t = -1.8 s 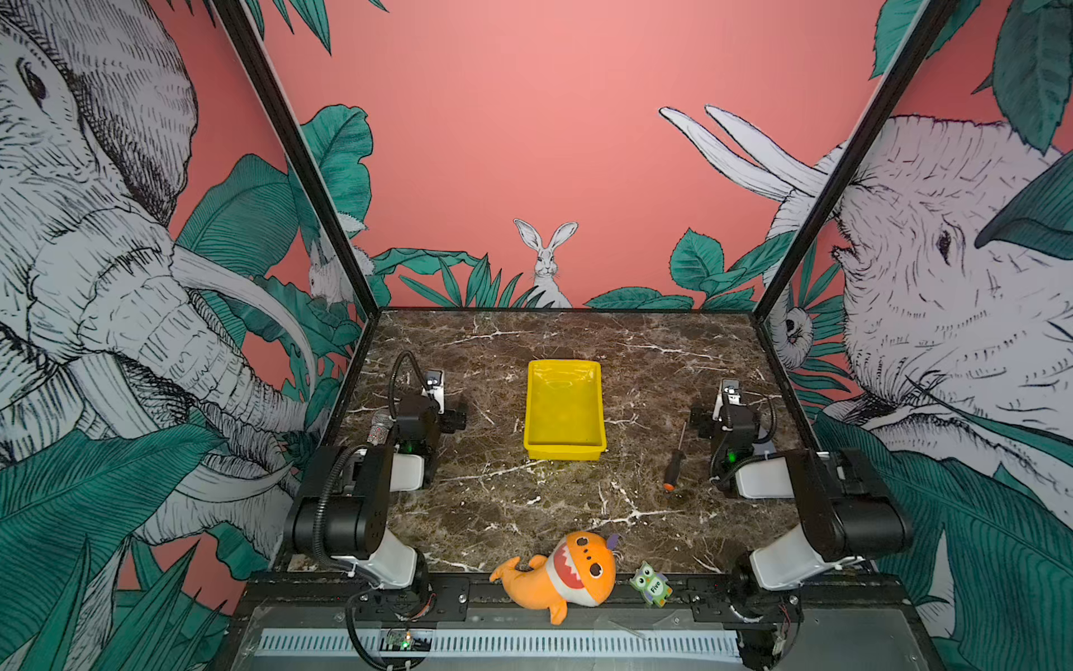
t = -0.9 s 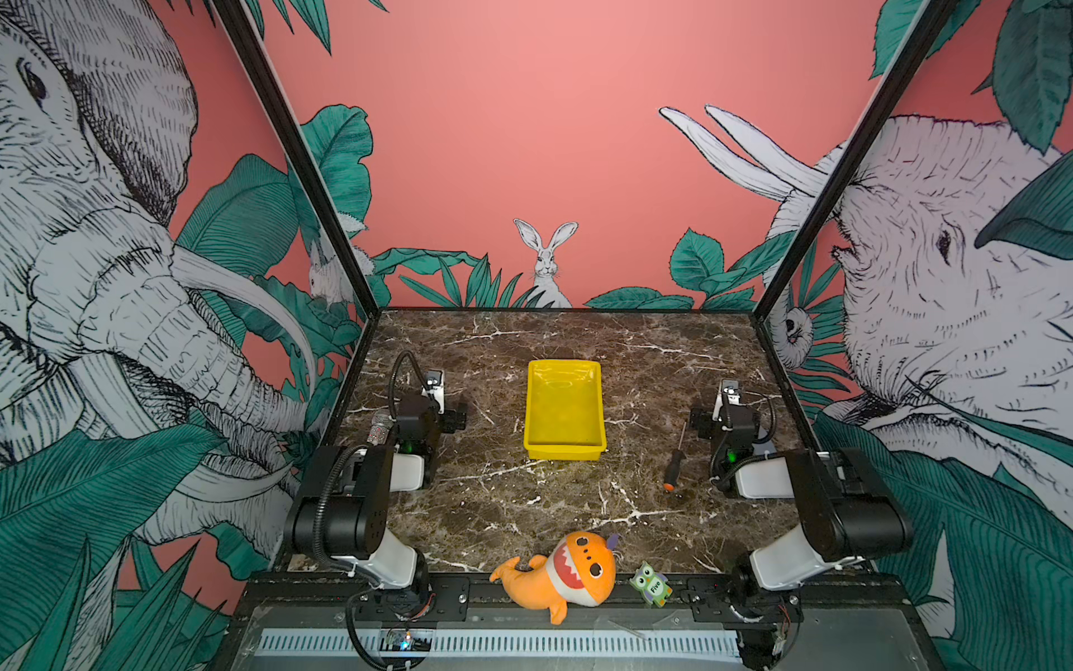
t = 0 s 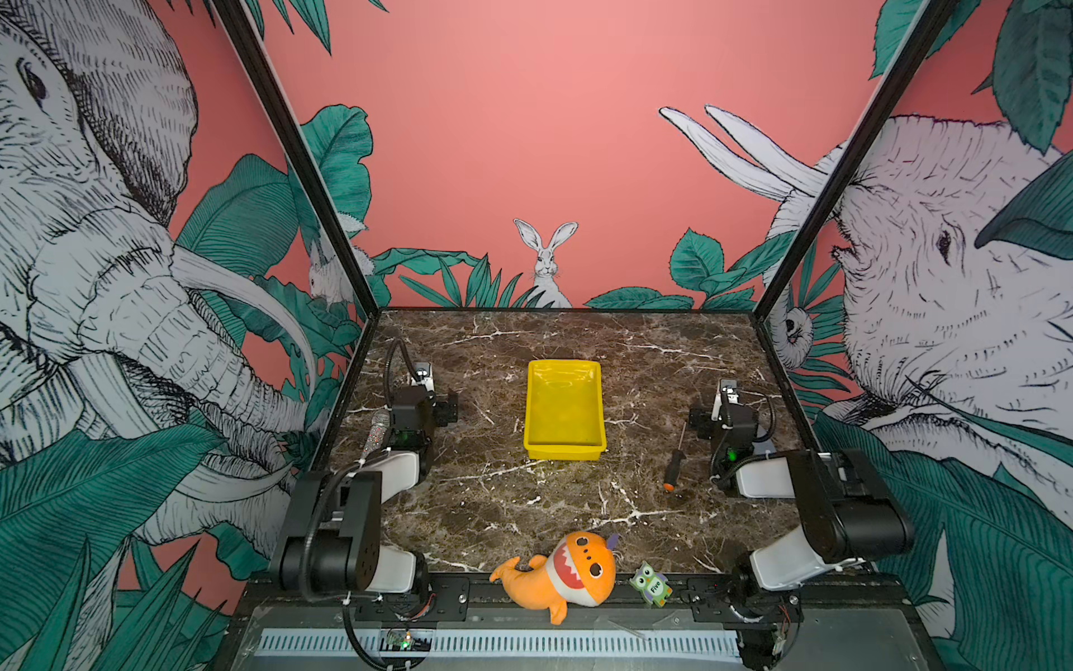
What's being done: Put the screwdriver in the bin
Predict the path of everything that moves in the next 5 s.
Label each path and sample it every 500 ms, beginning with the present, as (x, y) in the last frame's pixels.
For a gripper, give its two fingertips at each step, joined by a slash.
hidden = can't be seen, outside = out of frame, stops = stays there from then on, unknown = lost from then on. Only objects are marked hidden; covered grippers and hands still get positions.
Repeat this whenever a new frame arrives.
black and orange screwdriver: (674, 463) (674, 463) (674, 463) (674, 463) (674, 463) (675, 463) (679, 454) (680, 433) (641, 408) (597, 403) (578, 410)
robot's left gripper: (405, 389)/(446, 388) (410, 297)/(457, 290) (468, 339)/(511, 345) (464, 337)/(507, 343) (457, 336)/(501, 341) (451, 333)/(496, 338) (448, 332)/(493, 338) (447, 332)/(492, 338) (449, 333)/(495, 339) (469, 380)/(511, 389) (471, 429)/(510, 440)
robot's right gripper: (739, 385)/(781, 404) (753, 330)/(797, 353) (700, 405)/(734, 419) (685, 424)/(713, 435) (682, 428)/(702, 436) (688, 431)/(699, 434) (690, 421)/(701, 424) (698, 396)/(711, 398) (654, 360)/(666, 362) (585, 359)/(597, 358) (574, 374)/(585, 372)

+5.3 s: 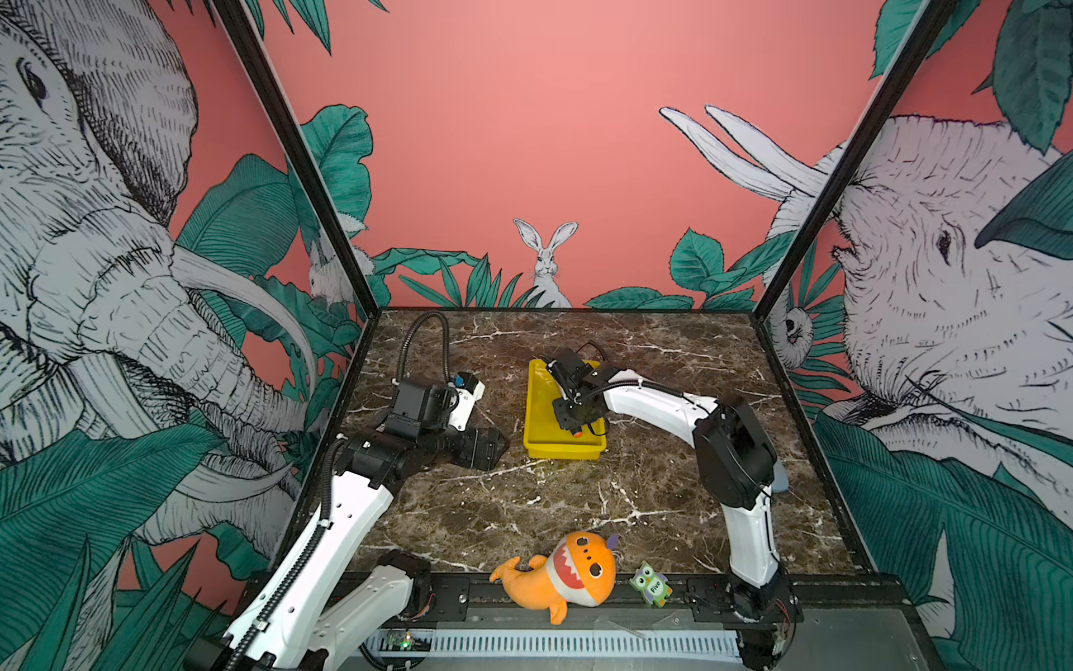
robot's left gripper: (470, 434)/(509, 442) (467, 435)/(507, 443) (461, 435)/(502, 441) (462, 429)/(503, 436) (456, 413)/(498, 418) (446, 406)/(491, 410) (443, 403)/(488, 409) (443, 389)/(487, 399) (425, 397)/(469, 401) (404, 401)/(447, 401) (413, 399)/(453, 400)
robot's right gripper: (573, 379)/(583, 377) (576, 384)/(586, 384) (573, 383)/(585, 383) (565, 373)/(584, 374) (623, 337)/(656, 342) (690, 348)/(736, 356) (705, 356)/(758, 363) (730, 379)/(785, 392) (751, 393)/(805, 412) (734, 391)/(784, 406) (718, 394)/(763, 405)

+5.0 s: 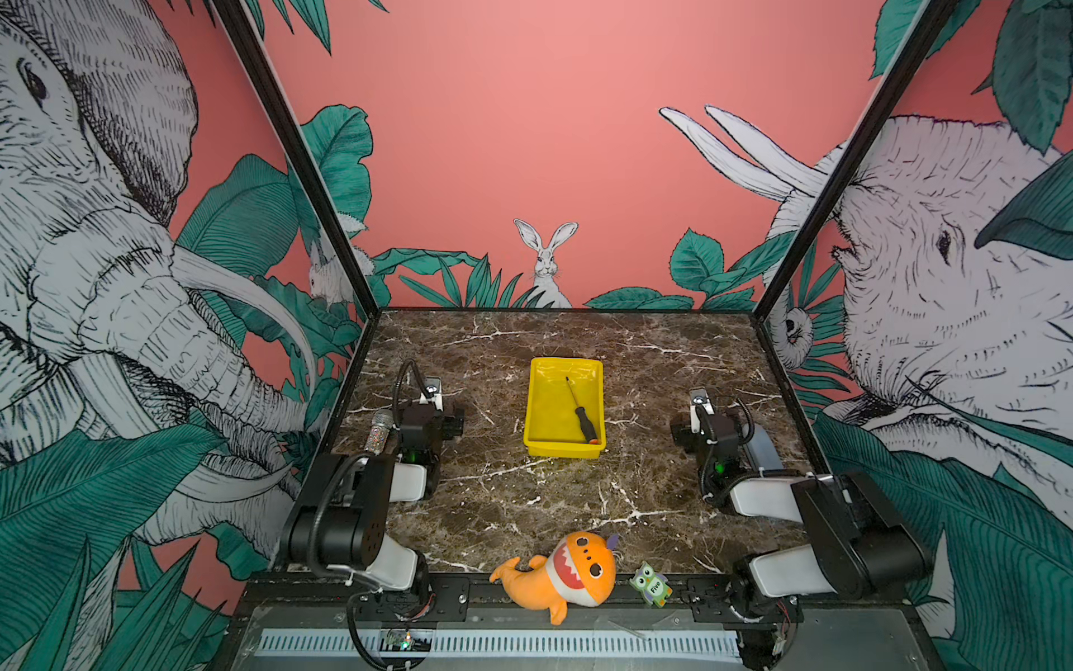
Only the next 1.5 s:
robot's right gripper: (718, 394)/(763, 405) (736, 382)/(780, 398) (729, 379)/(773, 394) (725, 378)/(768, 391)

